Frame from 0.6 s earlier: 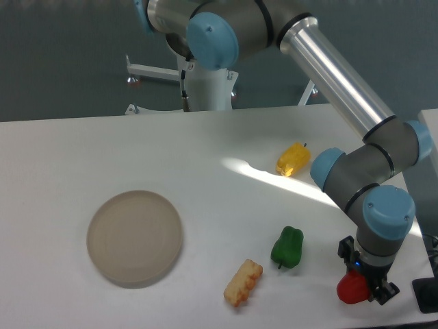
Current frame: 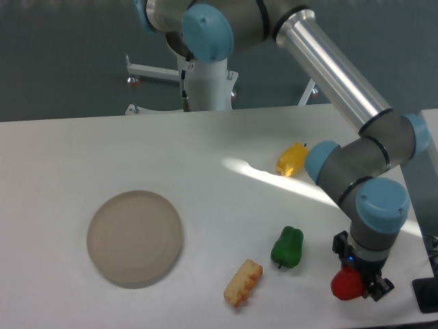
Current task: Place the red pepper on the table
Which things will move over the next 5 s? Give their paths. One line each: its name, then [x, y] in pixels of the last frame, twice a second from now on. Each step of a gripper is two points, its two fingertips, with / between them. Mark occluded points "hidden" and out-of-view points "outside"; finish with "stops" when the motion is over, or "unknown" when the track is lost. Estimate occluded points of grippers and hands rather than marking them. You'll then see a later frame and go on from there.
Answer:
red pepper: [348, 284] [320, 245] [290, 208] [255, 185] [238, 189] [232, 192] [227, 195] stops
gripper: [367, 293]/[349, 272] [348, 266]/[330, 244] [302, 211]/[286, 192] [261, 189]/[247, 171] [251, 200]/[237, 183] [244, 207]/[233, 189] [239, 204]/[228, 186] [236, 205]/[226, 188] stops

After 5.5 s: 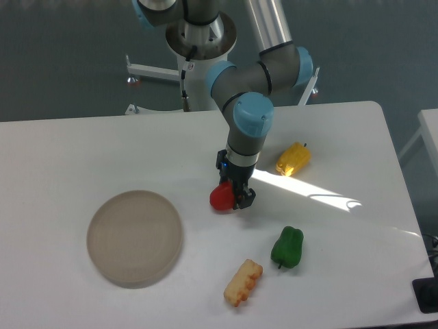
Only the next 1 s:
gripper: [237, 207]/[224, 185] [241, 207]/[225, 180] [260, 205]/[241, 179]

